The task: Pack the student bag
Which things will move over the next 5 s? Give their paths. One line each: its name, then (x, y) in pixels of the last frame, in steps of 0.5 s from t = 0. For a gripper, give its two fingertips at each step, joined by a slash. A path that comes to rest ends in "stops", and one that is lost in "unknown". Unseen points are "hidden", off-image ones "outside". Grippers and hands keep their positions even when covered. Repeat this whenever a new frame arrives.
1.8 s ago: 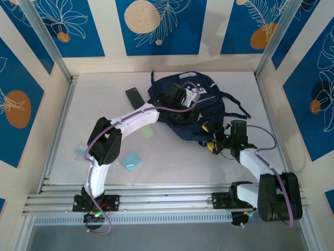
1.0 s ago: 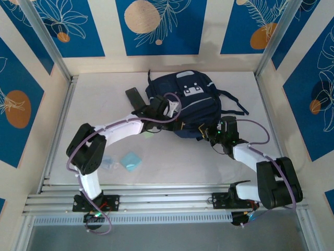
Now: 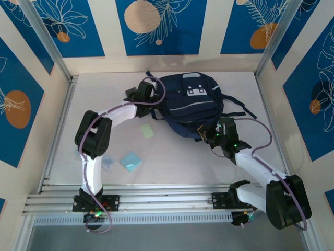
black phone: (137, 101) (138, 104) (138, 104) (137, 103) (141, 101) (152, 99) (170, 107) (198, 107) (227, 107) (241, 107) (235, 108)
robot's left gripper: (154, 100)/(159, 100) (132, 95)/(149, 94) (126, 103)/(142, 98) (130, 102)/(142, 98) (134, 102)/(143, 98) (151, 104)/(158, 97) (154, 106)/(160, 99) (153, 103)/(167, 98) (181, 112)/(193, 123) (186, 118)/(194, 128) (191, 113)/(191, 114)
robot's right gripper: (199, 130)/(199, 131) (185, 122)/(197, 133) (187, 123)/(202, 129) (187, 119)/(202, 125) (178, 116)/(192, 120) (157, 113)/(168, 115) (158, 114)/(162, 115) (174, 113)/(177, 114) (224, 113)/(227, 116) (236, 114)/(239, 117) (237, 116)/(240, 120)

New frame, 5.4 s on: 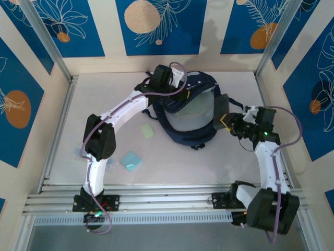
black phone: (221, 112) (191, 109) (183, 103) (183, 103) hidden hidden hidden hidden hidden hidden hidden
clear plastic stationery pouch: (95, 158) (95, 158) (95, 158) (95, 158) (95, 158) (95, 158) (95, 158) (96, 158) (100, 154) (107, 145) (107, 146)
robot's left gripper: (189, 94)/(189, 94) (192, 94)/(192, 94) (191, 95)/(191, 95) (190, 97)/(190, 97) (151, 106)/(168, 107) (96, 142)/(115, 134) (85, 162)/(99, 148) (90, 164)/(101, 152) (96, 149)/(102, 143) (97, 142)/(109, 132) (99, 146)/(113, 137)
robot's right gripper: (222, 119)/(223, 122) (192, 113)/(194, 116) (183, 101)/(187, 107) (194, 109)/(206, 117) (206, 116)/(224, 123) (204, 115)/(221, 121) (204, 118)/(221, 124) (203, 117)/(220, 123) (196, 116)/(212, 122) (181, 122)/(197, 125) (181, 122)/(196, 125)

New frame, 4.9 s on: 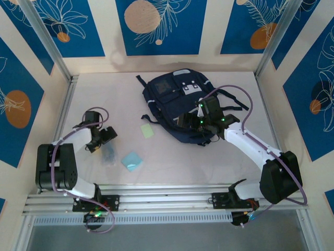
clear plastic stationery pouch: (107, 145) (105, 148) (109, 144) (120, 133) (144, 113) (161, 106) (200, 106) (238, 109) (238, 109) (232, 113) (192, 111)
robot's left gripper: (98, 146)/(113, 136) (99, 146)/(108, 142) (106, 140)/(107, 140) (115, 123)/(116, 123) (148, 101)/(148, 101) (157, 101)/(158, 99) (162, 102)/(171, 99) (183, 115)/(193, 122) (189, 116)/(190, 117) (189, 102)/(189, 102) (193, 100)/(193, 100)
robot's right gripper: (181, 122)/(196, 125) (181, 121)/(197, 124) (181, 121)/(197, 124) (173, 120)/(187, 122) (154, 120)/(165, 121) (160, 117)/(160, 117) (196, 115)/(196, 115) (231, 119)/(231, 120) (231, 119)/(231, 120) (228, 122)/(228, 122) (192, 110)/(193, 110)

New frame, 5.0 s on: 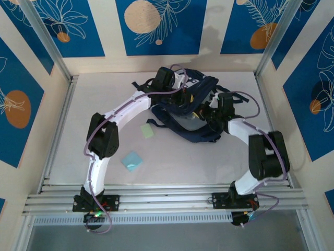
navy blue backpack: (187, 106) (187, 105) (186, 105) (186, 105) (186, 105) (186, 105) (186, 105) (186, 105) (184, 105) (184, 105) (172, 110)
clear plastic stationery pouch: (192, 111) (185, 107) (185, 107) hidden hidden hidden hidden hidden hidden hidden hidden
robot's left gripper: (193, 100)/(193, 100) (193, 98)/(193, 98) (192, 99)/(194, 99) (170, 106)/(177, 105) (160, 112)/(168, 111) (163, 114)/(170, 113) (165, 117)/(171, 118) (167, 118)/(167, 118) (166, 121)/(170, 123) (168, 121)/(168, 121) (179, 140)/(180, 140)
robot's right gripper: (192, 110)/(192, 110) (182, 103)/(184, 105) (204, 112)/(212, 120) (209, 121)/(218, 131) (206, 118)/(215, 128) (205, 118)/(214, 128) (204, 119)/(214, 128) (204, 119)/(213, 128) (202, 120)/(211, 129) (201, 120)/(210, 129) (197, 120)/(205, 128)

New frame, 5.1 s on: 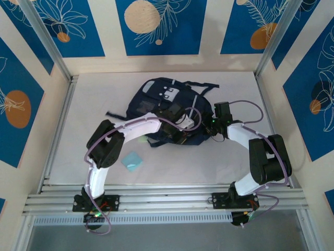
navy blue backpack: (169, 111) (168, 111) (169, 111) (171, 110) (171, 106) (171, 105) (171, 105) (174, 104) (175, 102) (184, 106) (182, 105)
robot's left gripper: (183, 141)/(183, 141) (182, 137)/(190, 143) (155, 129)/(168, 129) (157, 127)/(169, 123) (156, 125)/(167, 121) (157, 124)/(166, 119) (166, 123)/(174, 116) (170, 116)/(170, 115) (166, 112)/(167, 111) (161, 99)/(169, 96) (161, 111)/(165, 108)
robot's right gripper: (196, 119)/(205, 127) (198, 116)/(207, 124) (189, 131)/(198, 135) (181, 135)/(191, 135) (184, 130)/(189, 129) (187, 127)/(187, 127) (186, 129)/(186, 129) (197, 127)/(197, 127) (204, 121)/(204, 120) (178, 124)/(179, 124) (171, 124)/(171, 124)

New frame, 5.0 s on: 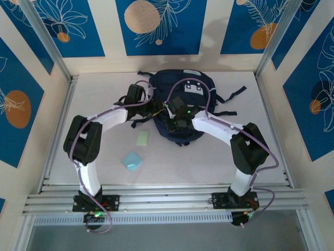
navy blue backpack: (182, 105) (183, 105) (181, 102) (176, 102) (178, 102) (177, 102) stops
robot's left gripper: (161, 110)/(165, 108) (163, 110)/(163, 110) (158, 102)/(160, 100) (144, 111)/(153, 104) (159, 111)/(160, 111) (160, 111)/(160, 111) (160, 111)/(160, 111) (160, 109)/(161, 109) (160, 111)/(161, 110) (153, 114)/(160, 111) (154, 128)/(157, 128)
robot's right gripper: (171, 124)/(171, 124) (188, 128)/(188, 128) (198, 121)/(198, 121) (169, 121)/(169, 121) (169, 126)/(169, 126) (191, 122)/(191, 122) (203, 111)/(203, 111) (204, 112)/(204, 112) (203, 113)/(210, 113) (187, 112)/(199, 113) (176, 114)/(187, 117)

